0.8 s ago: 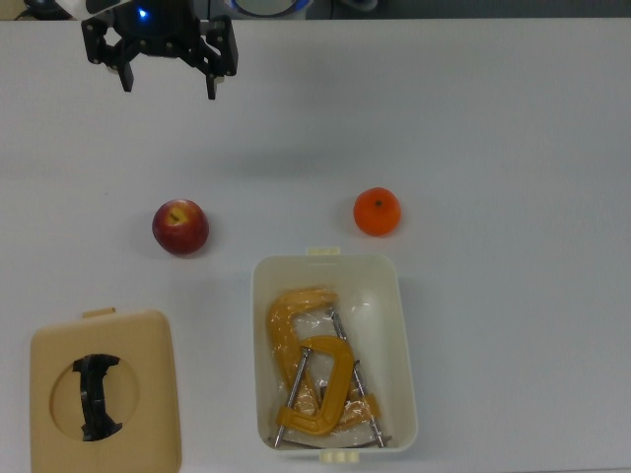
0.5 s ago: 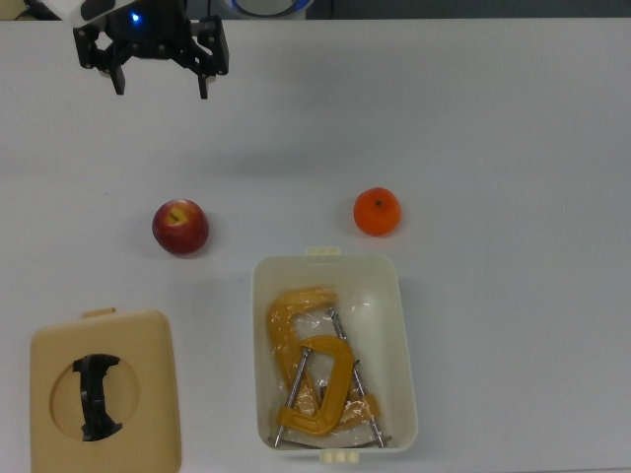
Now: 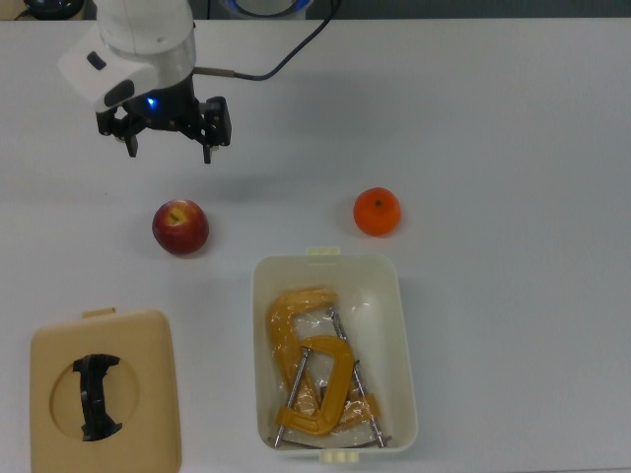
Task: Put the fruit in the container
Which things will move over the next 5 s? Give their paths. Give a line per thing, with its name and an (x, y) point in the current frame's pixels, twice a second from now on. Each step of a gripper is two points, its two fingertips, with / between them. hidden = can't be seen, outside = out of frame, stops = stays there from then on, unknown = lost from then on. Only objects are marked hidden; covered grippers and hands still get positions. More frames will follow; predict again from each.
red apple: (180, 227) (180, 227) (178, 228) (178, 229) (176, 226) (206, 222) (265, 258) (298, 418) (299, 401) stops
gripper: (137, 151)/(205, 157) (139, 187)/(202, 195) (137, 207)/(197, 220) (151, 222)/(207, 236) (149, 226)/(201, 240) (159, 202)/(218, 225) (245, 232)/(300, 260) (272, 236)/(333, 269) (307, 195)/(371, 208) (356, 193)/(413, 200) (348, 201)/(401, 208)

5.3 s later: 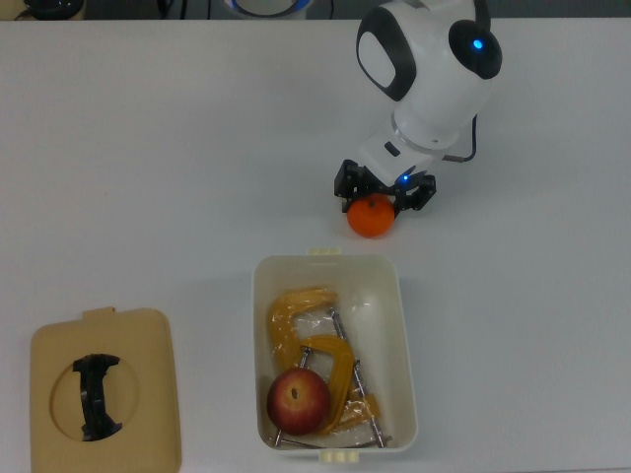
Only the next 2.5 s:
orange: (371, 214) (363, 221) (338, 225) (323, 276) (283, 327) (283, 327)
gripper: (349, 210)/(392, 218) (340, 216)/(388, 228) (315, 218)/(369, 234) (301, 259)/(354, 286) (288, 243)/(351, 270) (213, 150)/(283, 160)

